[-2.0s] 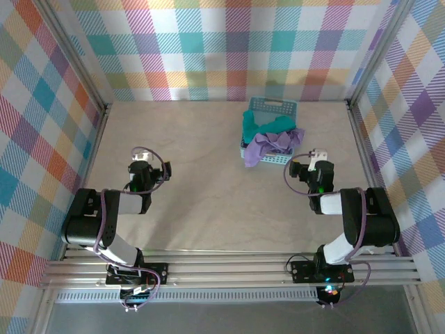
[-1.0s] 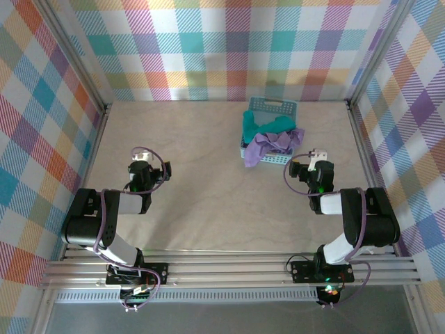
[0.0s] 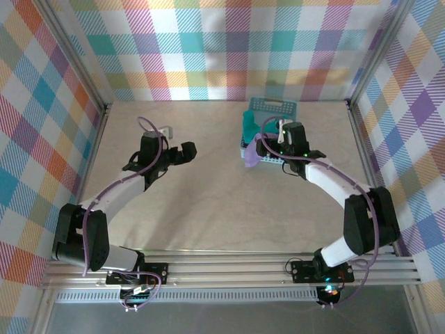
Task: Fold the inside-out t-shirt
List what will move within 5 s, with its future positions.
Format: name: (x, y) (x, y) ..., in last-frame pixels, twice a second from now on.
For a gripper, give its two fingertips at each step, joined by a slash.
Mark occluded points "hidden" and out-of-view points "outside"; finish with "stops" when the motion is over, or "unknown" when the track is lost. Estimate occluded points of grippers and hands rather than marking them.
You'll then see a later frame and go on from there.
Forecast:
purple t-shirt: (271, 145) (273, 139) (266, 125) (218, 132) (200, 142) (189, 153) (183, 159) (183, 159) (183, 159) (193, 161) (228, 170)
light blue plastic basket: (269, 131) (269, 131) (270, 131) (270, 131) (270, 131) (270, 131) (283, 127) (311, 118) (316, 120) stops
teal garment: (266, 129) (266, 129) (265, 132) (266, 135) (266, 136) (266, 136) (281, 132) (311, 124) (316, 125) stops
robot's left gripper: (172, 152)/(193, 148) (173, 157)/(194, 153) (166, 151)/(188, 146) (140, 157)/(161, 145) (130, 160)/(149, 145) (146, 165)/(165, 151) (148, 165)/(168, 153) (149, 167)/(169, 155) (153, 172)/(173, 161) (180, 161)/(184, 160) (212, 149)/(223, 149)
robot's right gripper: (260, 144)/(282, 144) (269, 140)/(275, 140) (290, 86)/(290, 86) (222, 93)/(222, 93) (219, 128)/(238, 122) (232, 135)/(249, 130) (244, 136)/(253, 134) (301, 127)/(309, 128) (296, 124)/(306, 124) (244, 130)/(256, 126) (250, 140)/(263, 136)

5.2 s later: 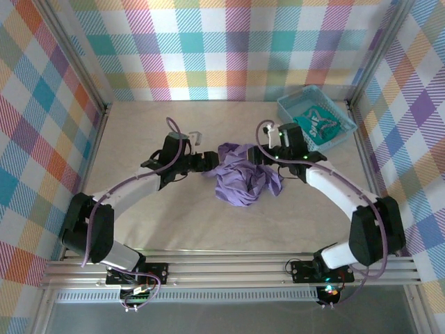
purple t-shirt: (242, 174) (242, 174) (242, 174) (242, 174) (242, 174) (245, 167) (256, 149) (261, 139) (251, 128) (244, 133) (241, 154)
robot's left gripper: (202, 159)/(217, 158) (208, 173)/(216, 172) (211, 164)/(212, 164) (198, 141)/(207, 140) (203, 174)/(216, 173) (211, 156)/(212, 156) (202, 133)/(214, 134) (232, 162)/(245, 163) (246, 138)/(246, 138) (183, 85)/(184, 85) (207, 125)/(217, 127)
robot's right gripper: (249, 152)/(264, 149) (245, 149)/(260, 148) (248, 135)/(248, 135) (248, 120)/(264, 119) (249, 147)/(255, 148) (253, 127)/(253, 127) (261, 75)/(261, 75) (260, 77)/(260, 77) (266, 68)/(266, 68) (297, 53)/(297, 53) (275, 74)/(276, 74)

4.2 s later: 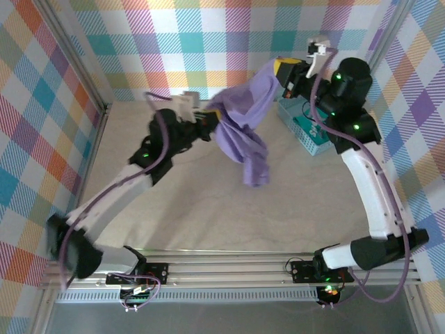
purple t-shirt: (245, 120) (243, 141) (240, 162) (238, 170) (238, 170) (231, 152) (221, 155) (224, 162) (231, 170) stops
robot's left gripper: (219, 113)/(220, 113) (193, 98)/(193, 98) (198, 149)/(216, 153) (178, 197)/(195, 197) (191, 204)/(191, 204) (160, 140)/(160, 140) (122, 119)/(122, 119) (151, 152)/(153, 151) (197, 169)/(212, 171) (213, 171)/(223, 174) (211, 173)/(221, 176)
robot's right gripper: (277, 62)/(277, 62) (294, 56)/(294, 56) (271, 103)/(279, 103) (248, 179)/(264, 176) (256, 217)/(262, 217) (282, 129)/(282, 129) (294, 106)/(294, 106) (287, 131)/(287, 131) (278, 141)/(278, 141) stops

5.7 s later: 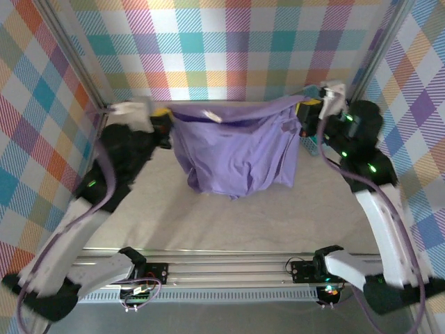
purple t-shirt: (236, 146) (232, 150) (228, 154) (215, 175) (211, 172) stops
robot's left gripper: (169, 111)/(169, 111) (116, 84)/(116, 84) (157, 60)/(159, 59) (170, 113)/(188, 112) (225, 190)/(238, 201) (228, 221)/(236, 234) (235, 224)/(242, 236) (235, 225)/(240, 235) (237, 229)/(239, 232) (237, 228)/(239, 232) (237, 225)/(237, 225)
robot's right gripper: (299, 102)/(299, 102) (317, 102)/(317, 102) (284, 69)/(284, 69) (260, 109)/(273, 108) (264, 157)/(278, 158) (264, 160)/(278, 161) (265, 163)/(279, 163) stops

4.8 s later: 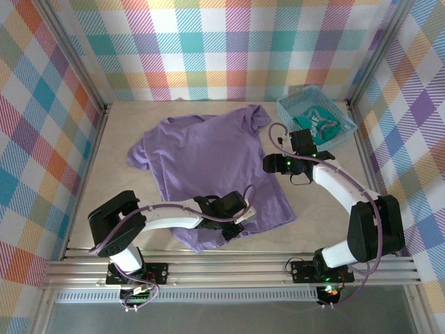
robot's left gripper: (238, 227)/(238, 229) (235, 218)/(235, 218) (230, 212)/(231, 212) (230, 211)/(230, 211) (229, 211)/(230, 212) (227, 210)/(233, 215) (236, 195)/(236, 195) (227, 185)/(227, 185) (227, 181)/(227, 181) stops
robot's right gripper: (266, 165)/(280, 165) (263, 174)/(276, 174) (251, 207)/(263, 203) (247, 216)/(260, 209) (249, 208)/(249, 208) (246, 201)/(246, 201) (245, 192)/(257, 186) (230, 221)/(236, 212) (226, 202)/(232, 195) (222, 189)/(228, 182) (228, 185)/(235, 178)

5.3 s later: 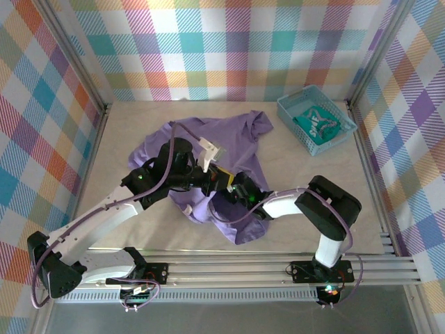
purple t-shirt: (211, 169) (221, 175) (223, 173) (223, 168) (223, 166) (219, 166) (216, 167) (210, 164) (204, 163) (204, 164) (215, 158)
robot's left gripper: (233, 178)/(233, 178) (248, 174)/(249, 174) (244, 160)/(244, 160) (248, 152)/(248, 152) (238, 157)/(238, 157) (234, 147)/(234, 148) (204, 113)/(204, 113) (151, 104)/(151, 104) (149, 125)/(149, 125) (152, 135)/(152, 135) (154, 156)/(166, 150)
robot's right gripper: (223, 185)/(231, 177) (214, 171)/(225, 161) (221, 165)/(233, 155) (218, 158)/(231, 148) (223, 160)/(236, 151) (224, 159)/(237, 149) (231, 158)/(231, 158) (227, 160)/(227, 160) (219, 153)/(219, 153) (217, 136)/(217, 136) (228, 129)/(228, 129)

